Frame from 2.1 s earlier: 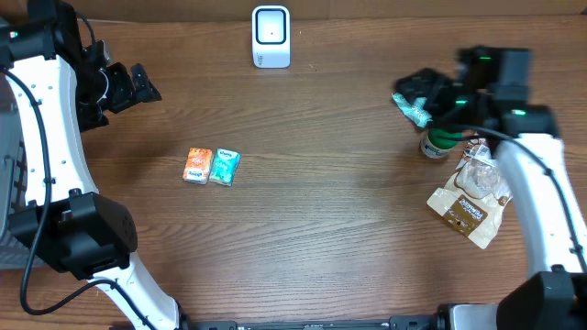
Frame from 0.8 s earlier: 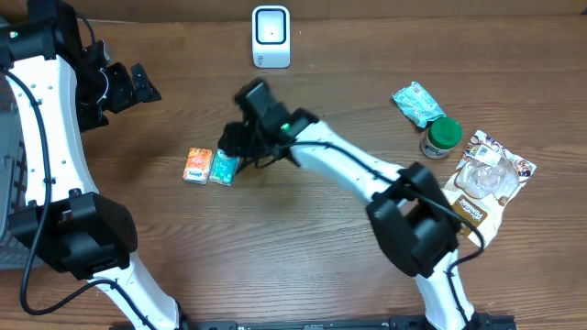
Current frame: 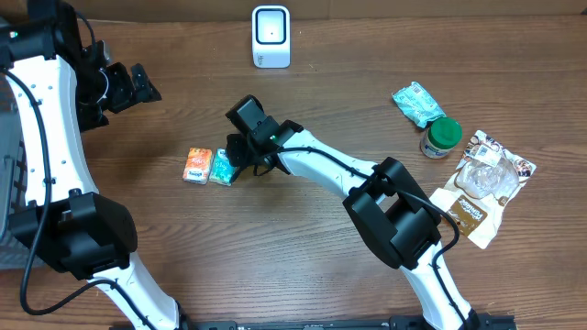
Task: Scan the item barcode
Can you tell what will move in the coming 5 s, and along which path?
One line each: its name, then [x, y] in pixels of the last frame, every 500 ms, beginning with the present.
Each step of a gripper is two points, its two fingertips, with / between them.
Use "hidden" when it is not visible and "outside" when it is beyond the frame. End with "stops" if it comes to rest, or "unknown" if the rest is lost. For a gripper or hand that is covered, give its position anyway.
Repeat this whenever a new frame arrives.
teal tissue pack: [225, 167] [224, 168] [249, 168] [283, 169] [283, 169] hidden hidden [284, 170] [287, 169] [282, 170] [276, 172]
robot's right gripper: [231, 155]/[244, 154] [238, 156]/[239, 156] [275, 160]/[275, 160] [306, 179]/[316, 177] [291, 188]/[291, 188] [286, 186]/[286, 186] [278, 175]/[278, 175] [280, 156]/[280, 156] [285, 149]/[285, 149] [316, 167]/[316, 167] [291, 189]/[291, 189]

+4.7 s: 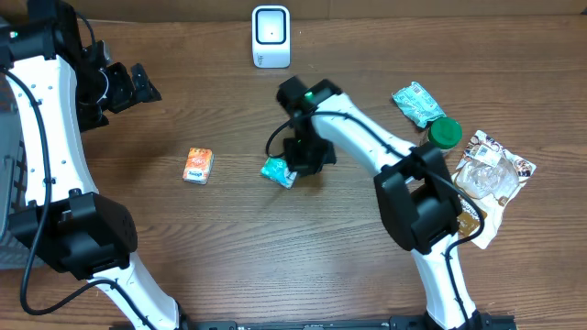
teal tissue pack: [279, 171] [275, 172] [273, 173] [271, 168] [271, 134] [272, 100] [288, 90] [294, 90] [311, 15] hidden [273, 14]
robot's right gripper: [302, 177]/[302, 177] [298, 186]/[298, 186] [285, 169]/[300, 165] [281, 178]/[282, 178] [273, 163]/[273, 163] [288, 117]/[288, 117] [319, 95]/[319, 95] [302, 111]/[302, 111] [319, 25]/[319, 25] outside [288, 23]/[288, 23]

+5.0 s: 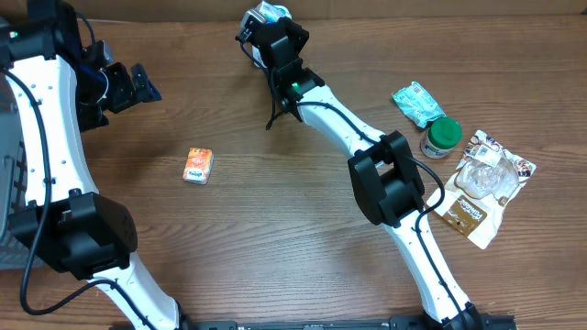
teal tissue pack: [273, 14] [271, 13] [310, 58] [350, 104] [389, 142] [410, 159] stops
robot's right gripper: [288, 23]/[288, 23] [286, 23]/[286, 23] [258, 38]/[258, 38] [332, 108]/[332, 108] [395, 156]/[395, 156] [390, 162]/[418, 167] [276, 135]/[314, 137] [210, 150]/[239, 150] [198, 169]/[220, 172] [203, 178]/[213, 181] [212, 181]/[221, 182]

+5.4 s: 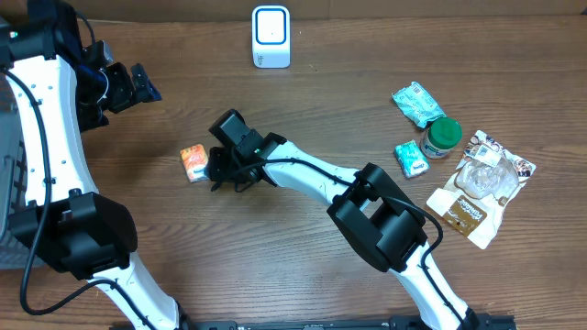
orange tissue pack: [195, 163] [195, 162] [213, 166] [271, 150] [282, 155] [285, 164] [286, 165] [282, 165] [273, 142] [272, 87] [274, 75]
robot's right gripper: [210, 173]/[221, 174] [204, 169]/[217, 167] [213, 177]/[213, 177] [287, 153]/[287, 153] [288, 166]/[295, 166] [291, 167]/[306, 166] [297, 170]/[307, 170] [297, 174]/[297, 174] [279, 150]/[279, 150] [285, 98]/[285, 98] [286, 88]/[286, 88]

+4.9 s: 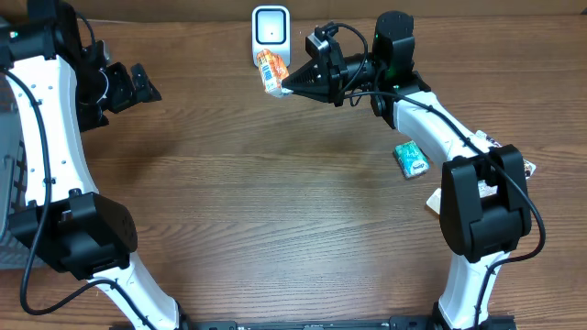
orange tissue pack: [273, 72] [281, 94] [297, 48] hidden [261, 16] [261, 19] [263, 21] [267, 24] [270, 24] [260, 36] hidden
robot's right gripper: [286, 88]/[286, 88] [291, 112]/[291, 112] [321, 109]/[321, 110] outside [276, 23]/[276, 23] [276, 30]/[277, 30] [279, 29]/[279, 29] [281, 33]/[281, 33] [282, 31]/[282, 31] [271, 44]/[271, 44] [307, 108]/[308, 108]

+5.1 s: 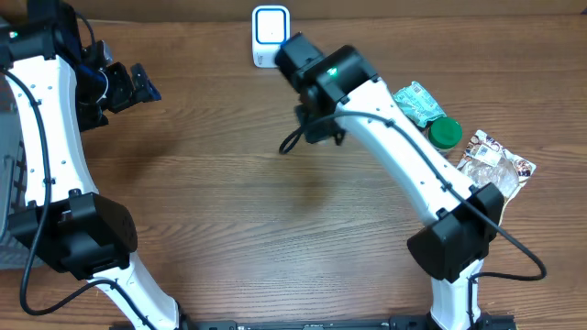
orange tissue pack: hidden [393, 161] [407, 159] [373, 169] stops
robot's right gripper: [330, 129]/[330, 129] [397, 166]/[397, 166] [416, 158]/[425, 159] [413, 159]/[430, 160] [379, 143]/[399, 142] [397, 157]/[457, 152] [394, 157]/[454, 152] [410, 162]/[471, 158] [428, 177]/[489, 172] [387, 195]/[436, 165] [377, 206]/[421, 181]

